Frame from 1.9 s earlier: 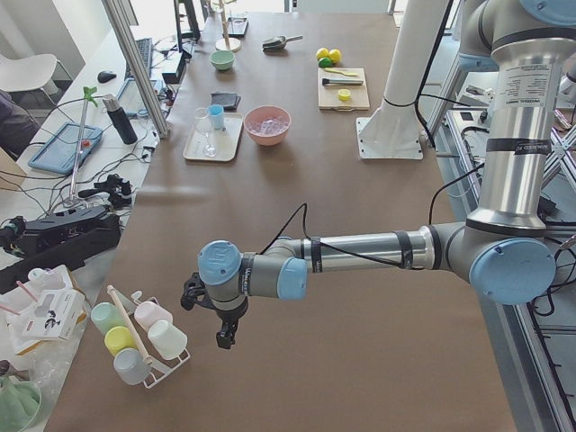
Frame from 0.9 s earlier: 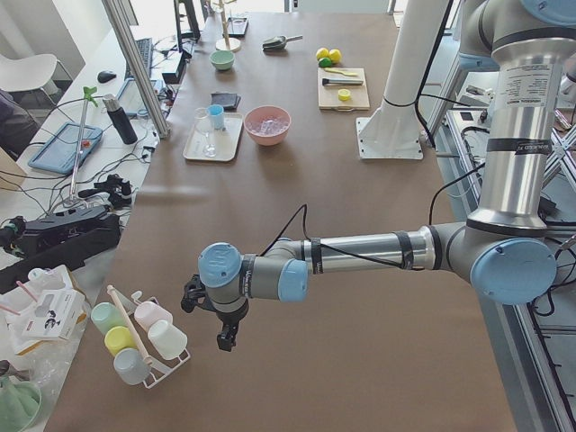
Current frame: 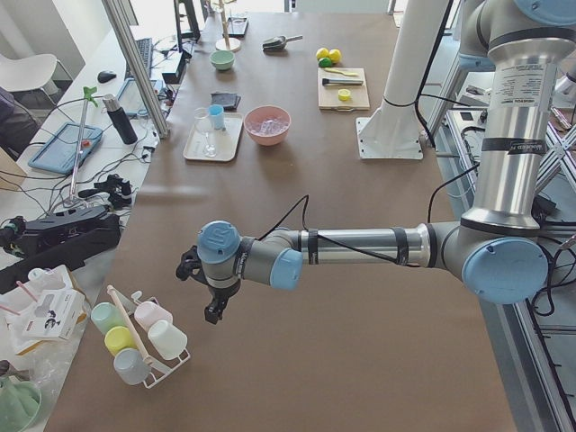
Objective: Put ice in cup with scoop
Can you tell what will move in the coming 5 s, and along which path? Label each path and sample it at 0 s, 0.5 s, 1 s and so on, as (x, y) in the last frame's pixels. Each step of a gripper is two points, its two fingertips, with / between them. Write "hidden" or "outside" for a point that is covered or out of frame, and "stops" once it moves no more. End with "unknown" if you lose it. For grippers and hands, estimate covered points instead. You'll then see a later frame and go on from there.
metal scoop: (278, 42) (278, 42) (278, 42) (278, 42) (278, 42) (278, 42) (275, 40) (265, 35) (256, 29) (259, 34) (262, 39)
robot's left gripper: (219, 317)/(235, 288) (214, 261)/(235, 240) (225, 205)/(249, 194) (247, 177)/(270, 171) (249, 161)/(272, 161) (255, 154)/(276, 156) (259, 152)/(280, 155) (256, 151)/(276, 152) (255, 148)/(276, 148) stops
robot's right gripper: (295, 14)/(295, 7) (293, 19)/(294, 13) (297, 32)/(297, 25) (297, 42)/(298, 35) (298, 47)/(298, 40) (299, 49)/(298, 44) (299, 48)/(299, 46) (291, 39)/(290, 38) (280, 31)/(278, 29) (280, 24)/(278, 22) (282, 29)/(279, 27)

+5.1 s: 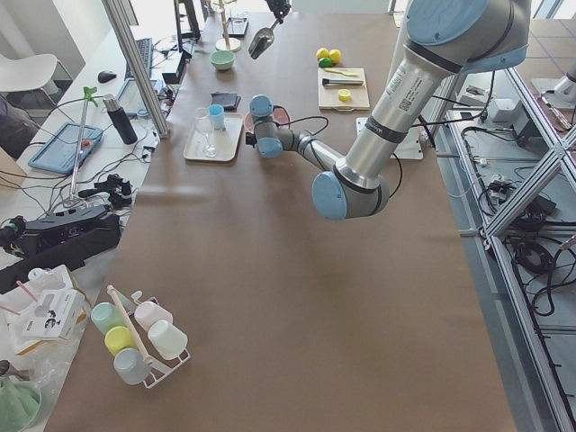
metal scoop: (263, 41) (266, 50) (270, 59) (272, 69) (272, 81) (272, 90) (272, 97) (273, 101) (273, 101) (273, 103) (271, 106)
robot's right gripper: (282, 29)/(279, 27) (287, 35)/(283, 34) (289, 42)/(285, 41) (285, 45)/(281, 44) (282, 57)/(277, 56) (283, 69)/(279, 68) (283, 75)/(278, 74) (282, 81)/(277, 80) (285, 81)/(281, 80) (283, 86)/(279, 85) (281, 91)/(277, 89)

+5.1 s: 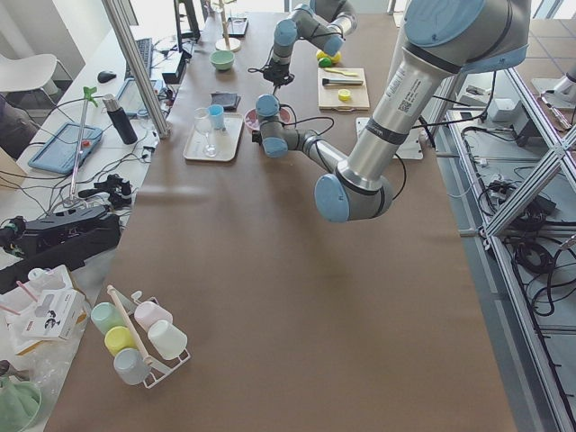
metal scoop: (271, 107) (269, 107) (267, 106) (266, 101) (264, 96) (256, 87) (240, 75) (230, 79) (224, 82) (227, 79) (234, 71)
robot's left gripper: (261, 145)/(281, 145) (261, 145)/(281, 145) (261, 145)/(281, 145) (261, 145)/(281, 145) (261, 143)/(282, 143) (263, 145)/(284, 145) (264, 146)/(284, 146) (266, 155)/(287, 155) (263, 158)/(284, 157) (245, 165)/(267, 162) (218, 207)/(239, 194)
robot's right gripper: (281, 91)/(277, 89) (281, 95)/(277, 93) (281, 98)/(277, 96) (285, 99)/(281, 98) (289, 100)/(286, 99) (279, 82)/(276, 81) (267, 71)/(264, 70) (252, 72)/(249, 70) (246, 69)/(242, 67) (247, 68)/(244, 66) (256, 58)/(252, 56)

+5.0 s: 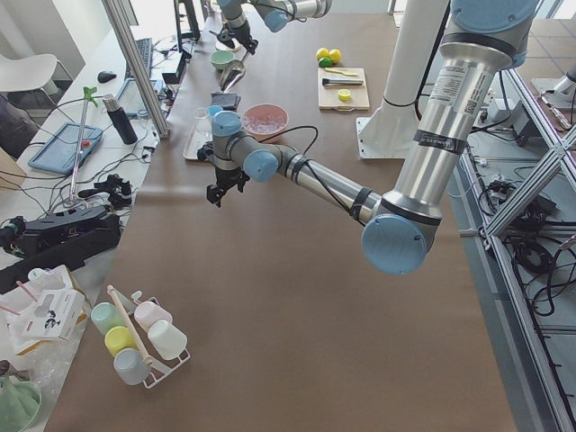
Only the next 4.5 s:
metal scoop: (233, 73) (248, 48) (263, 27) (276, 31) (278, 35) (281, 39) stops
robot's left gripper: (219, 204)/(240, 191) (218, 257)/(230, 235) (216, 311)/(223, 282) (222, 337)/(227, 304) (222, 334)/(222, 301) (220, 331)/(220, 299) (223, 327)/(222, 295) stops
robot's right gripper: (255, 59)/(251, 57) (271, 39)/(269, 37) (290, 31)/(290, 29) (299, 37)/(299, 35) (301, 39)/(301, 37) (301, 41)/(301, 39) (301, 39)/(301, 33) (299, 27)/(299, 21) (304, 19)/(303, 13) (305, 18)/(304, 12)

